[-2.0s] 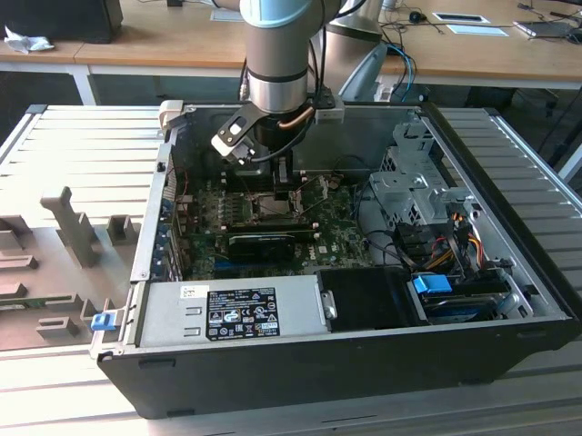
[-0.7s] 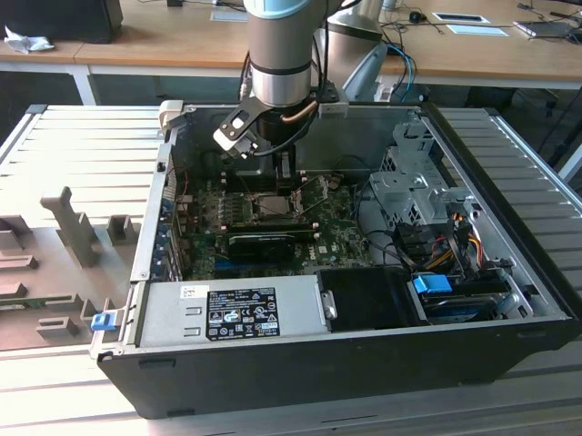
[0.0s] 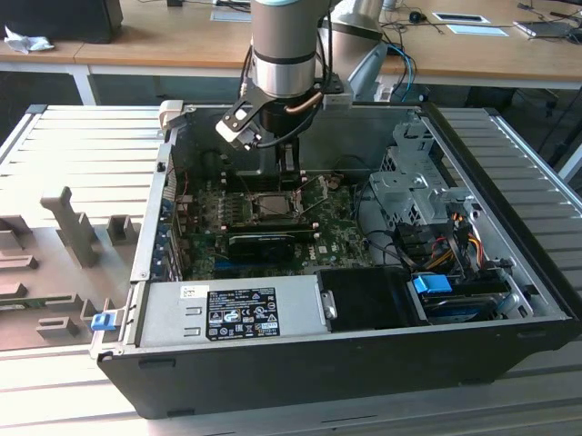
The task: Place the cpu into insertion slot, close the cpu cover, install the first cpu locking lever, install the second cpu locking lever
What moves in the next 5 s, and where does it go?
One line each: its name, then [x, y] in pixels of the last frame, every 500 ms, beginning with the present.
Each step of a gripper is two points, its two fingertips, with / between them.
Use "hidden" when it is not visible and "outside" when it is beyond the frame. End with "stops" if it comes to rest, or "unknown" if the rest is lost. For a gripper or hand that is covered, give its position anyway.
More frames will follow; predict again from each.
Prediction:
gripper: [289, 197]/[288, 197] [294, 195]/[293, 195] [295, 191]/[295, 191] [301, 189]/[301, 189] [306, 189]/[306, 189] [311, 189]/[311, 188] [318, 188]/[318, 188] [324, 188]/[324, 188] [327, 188]/[327, 188] [331, 188]/[331, 187] [336, 187]/[336, 187]

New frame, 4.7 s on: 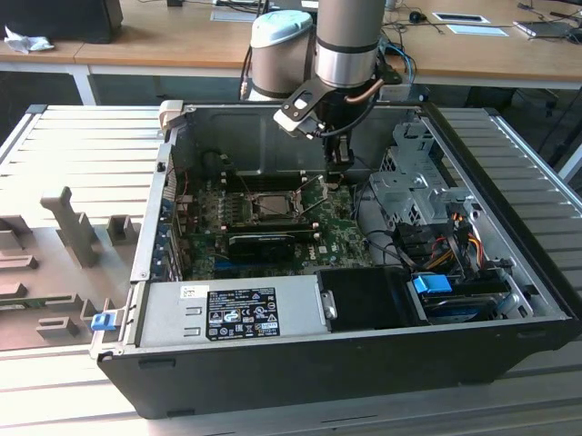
gripper: [333, 188]/[333, 187] [337, 187]/[337, 187] [342, 189]/[341, 188] [342, 193]/[342, 193] [340, 194]/[340, 193] [339, 193]/[339, 193] [338, 192]/[338, 192] [337, 192]/[337, 192] [330, 192]/[330, 192] [326, 192]/[326, 192] [322, 192]/[322, 192]

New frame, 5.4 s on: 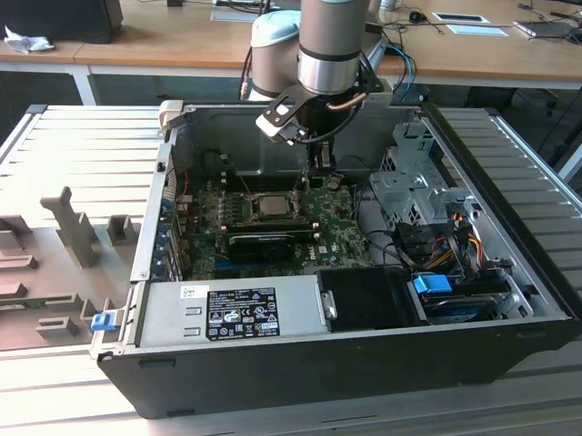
metal CPU socket cover: [299, 191] [294, 193] [279, 203] stops
gripper: [318, 193]/[318, 192] [312, 193]/[312, 193] [301, 193]/[301, 193] [289, 198]/[289, 198] [283, 201]/[283, 201] [280, 201]/[280, 201] [278, 201]/[278, 201] [276, 201]/[276, 201] [276, 198]/[276, 198] [276, 194]/[276, 194] [276, 193]/[276, 193]

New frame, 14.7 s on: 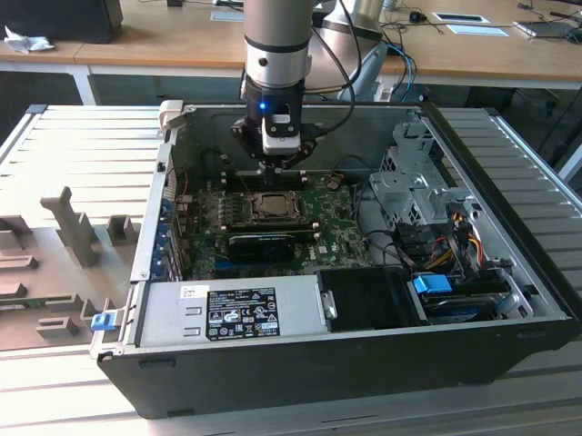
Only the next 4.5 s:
gripper: [273, 189]/[273, 189] [273, 189]/[273, 189] [273, 189]/[272, 189] [272, 189]/[272, 189] [272, 189]/[272, 189] [272, 189]/[271, 189] [271, 189]/[271, 189] [271, 190]/[270, 190] [262, 190]/[262, 190] [250, 190]/[250, 190]

